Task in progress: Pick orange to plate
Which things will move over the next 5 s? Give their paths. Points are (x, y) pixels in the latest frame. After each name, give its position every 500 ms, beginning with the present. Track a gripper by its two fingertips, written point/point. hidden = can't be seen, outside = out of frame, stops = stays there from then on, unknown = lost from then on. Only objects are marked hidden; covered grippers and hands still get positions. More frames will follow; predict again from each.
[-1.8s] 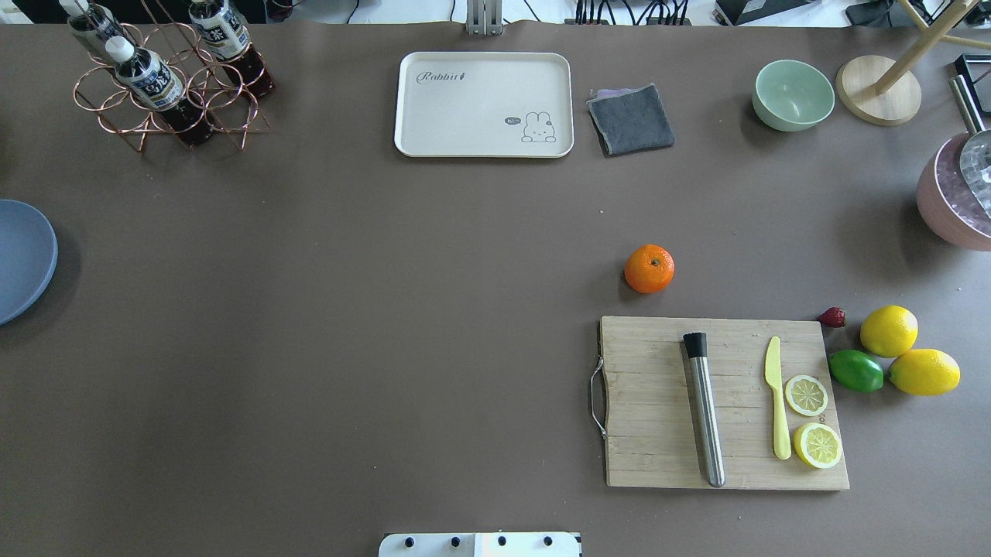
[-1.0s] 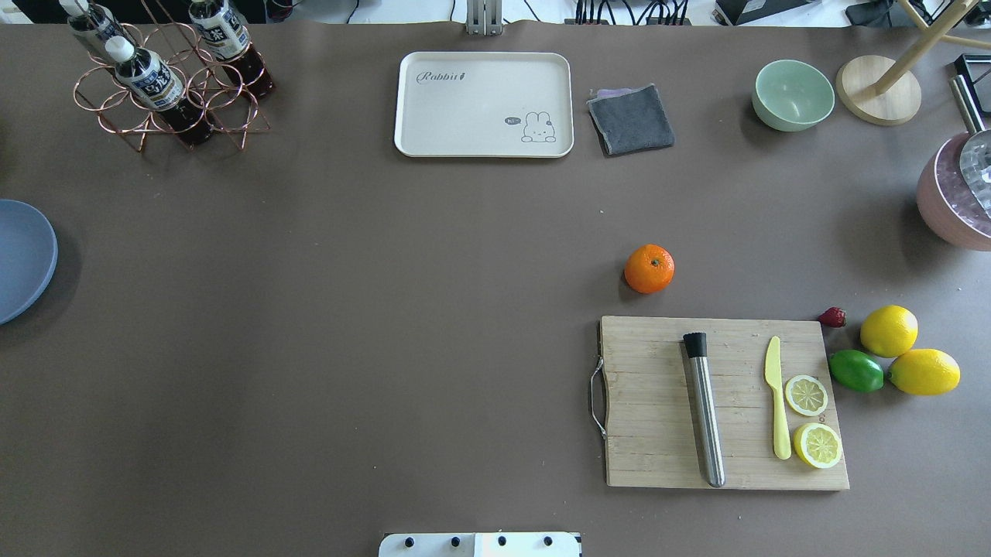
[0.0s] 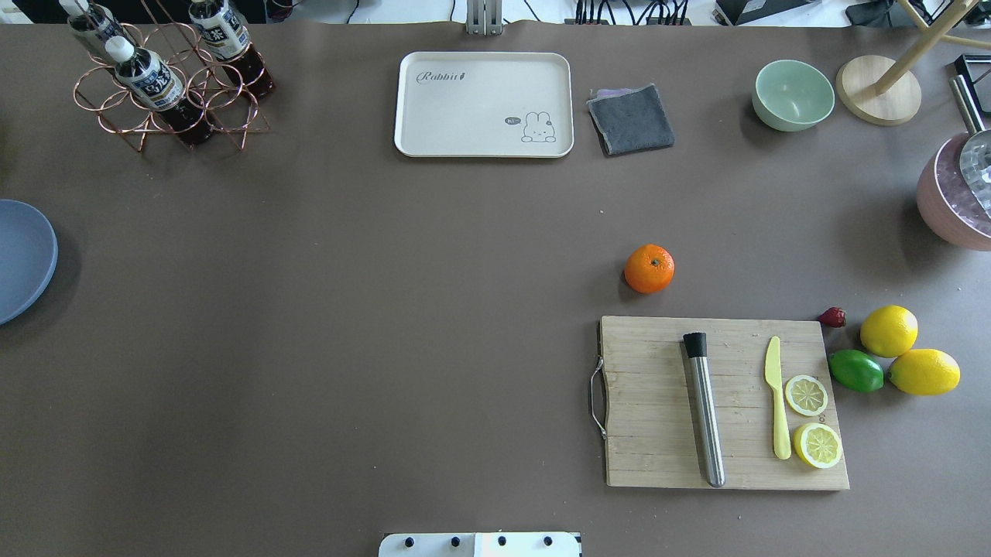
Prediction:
blue plate: (0, 265) (0, 265) (0, 265) (0, 265) (0, 265) (0, 265) (16, 256) (57, 236) (147, 229) (293, 258) (427, 326)
robot's left gripper: outside outside outside outside outside outside outside outside (61, 221)/(63, 221) (237, 267)/(239, 266) (383, 340)/(386, 339)
robot's right gripper: outside outside outside outside outside outside outside outside (978, 207)/outside (855, 194)/(909, 184) (726, 207)/(785, 201)

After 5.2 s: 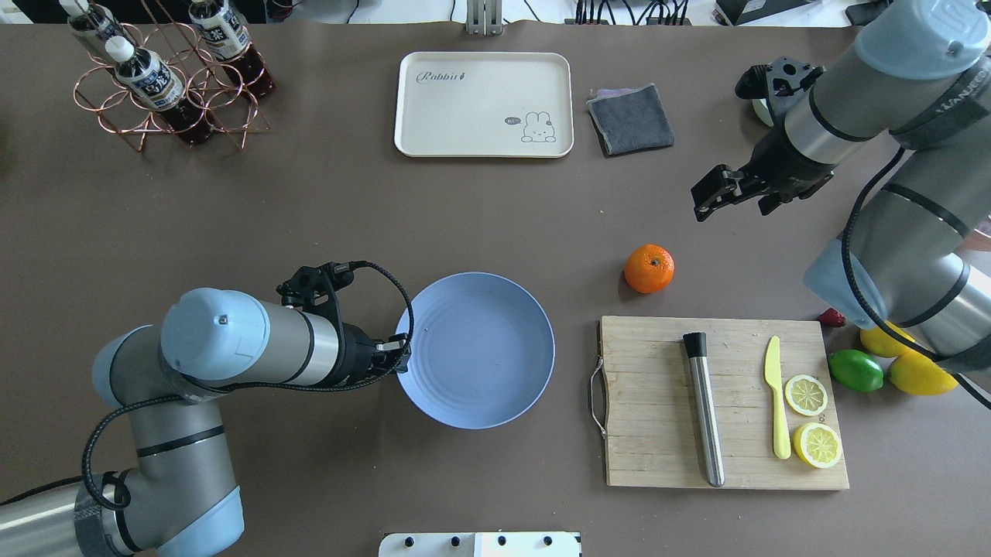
blue plate: (474, 350) (481, 376) (483, 388) stops
orange: (649, 269) (649, 269) (649, 269) (649, 269) (647, 269) (613, 273) (534, 306) (517, 336) (500, 366) (485, 394) (486, 393)
robot's left gripper: (402, 366)/(404, 365) (409, 391)/(411, 390) (412, 400)/(416, 399) (390, 397)/(438, 382) (386, 394)/(439, 378) (374, 378)/(427, 361) (287, 308)/(340, 295) (252, 284)/(305, 273) (250, 282)/(303, 271) (250, 282)/(303, 271) (181, 238)/(236, 235)
robot's right gripper: (699, 216)/(758, 209) (661, 237)/(720, 229) (640, 245)/(697, 237) (624, 261)/(677, 253) (623, 274)/(673, 267) (599, 264)/(641, 260) (499, 313)/(545, 315) (456, 386)/(503, 386) (460, 399)/(507, 398) (458, 393)/(514, 393) (559, 286)/(623, 288)

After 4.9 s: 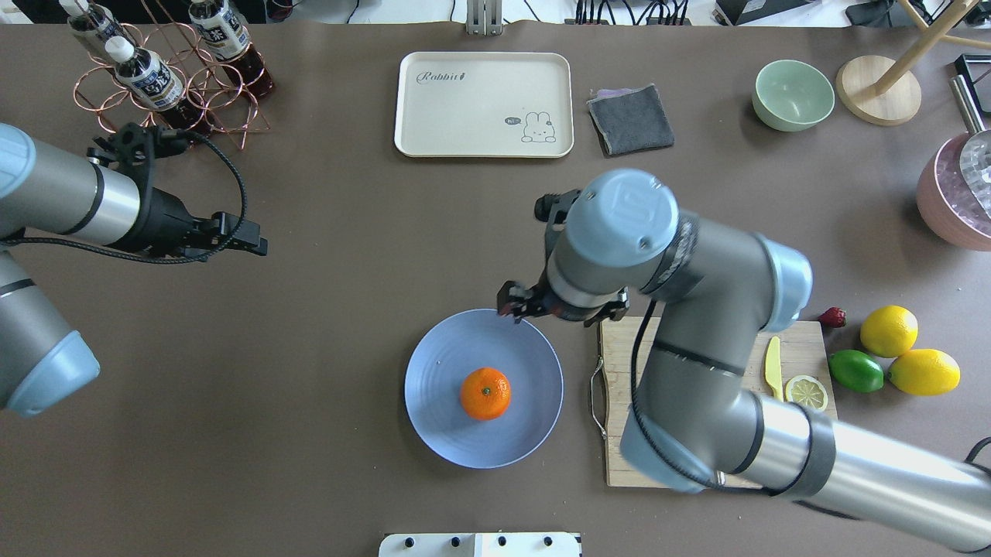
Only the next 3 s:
robot's left gripper: (210, 254)/(264, 248) (29, 184)/(87, 187) outside outside outside outside outside
robot's right gripper: (518, 320)/(581, 322) (765, 203)/(827, 194) outside outside outside stops

